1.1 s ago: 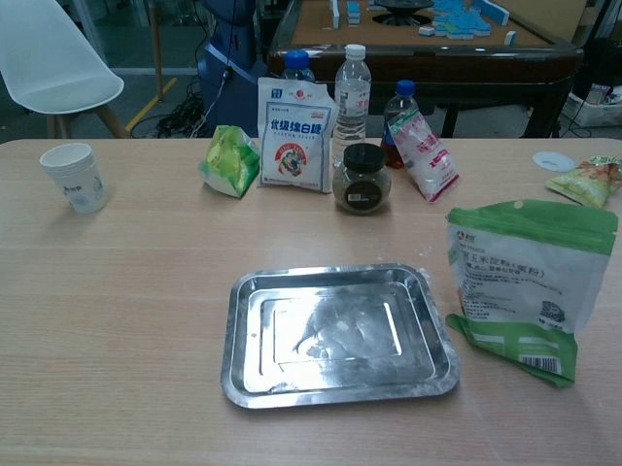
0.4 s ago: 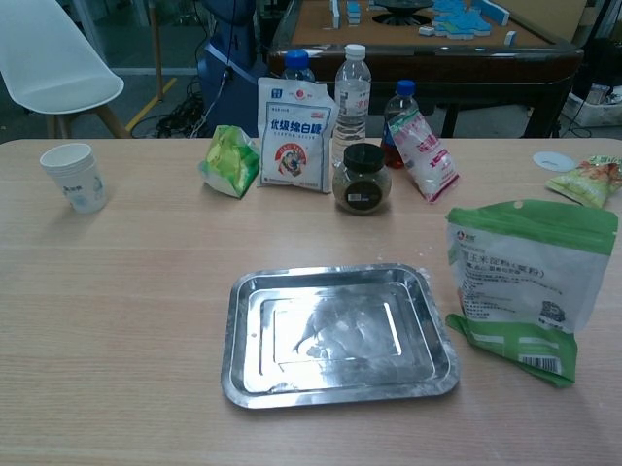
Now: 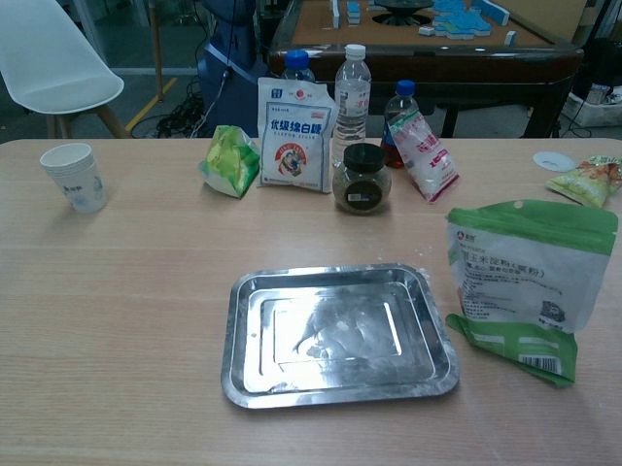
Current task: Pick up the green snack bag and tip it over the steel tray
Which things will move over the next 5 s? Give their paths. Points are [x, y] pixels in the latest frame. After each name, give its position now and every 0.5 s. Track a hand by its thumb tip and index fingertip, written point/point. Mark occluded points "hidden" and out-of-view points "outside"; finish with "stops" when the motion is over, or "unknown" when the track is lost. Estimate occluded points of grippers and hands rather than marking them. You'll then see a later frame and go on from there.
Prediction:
green and white pouch: [528, 283] [528, 283] [528, 283] [524, 277] [519, 276] [506, 267] [491, 257] [479, 240] [451, 232] [418, 245] [418, 257]
silver robot hand: outside [585, 349]/[584, 246] [524, 341]/[533, 267] [528, 328]/[531, 271] [524, 333]/[527, 277] [517, 315]/[514, 274] [514, 286]/[498, 263] [512, 257]/[488, 242] [488, 232]/[464, 224] [448, 221]/[433, 222] [446, 230]/[429, 235]

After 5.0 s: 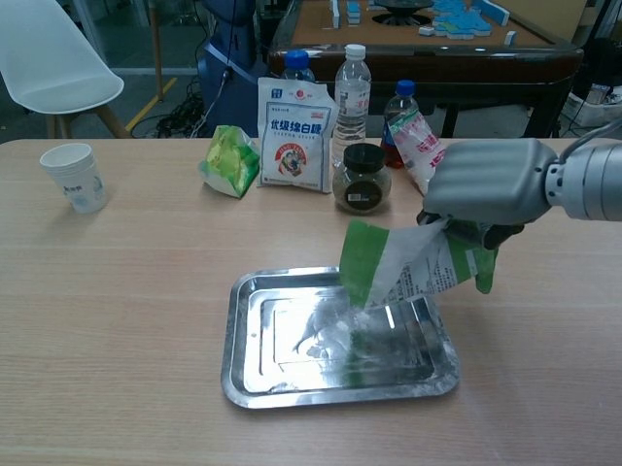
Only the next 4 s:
green and white pouch: [418, 257] [419, 239] [454, 223] [460, 228] [464, 242] [473, 254] [479, 254] stops
silver robot hand: [446, 230]/[429, 235] [453, 227]/[433, 223] [488, 232]/[464, 218] [491, 244]/[474, 227] [484, 274]/[485, 234] [492, 305]/[505, 239] [540, 302]/[533, 238] [588, 293]/[555, 235] outside

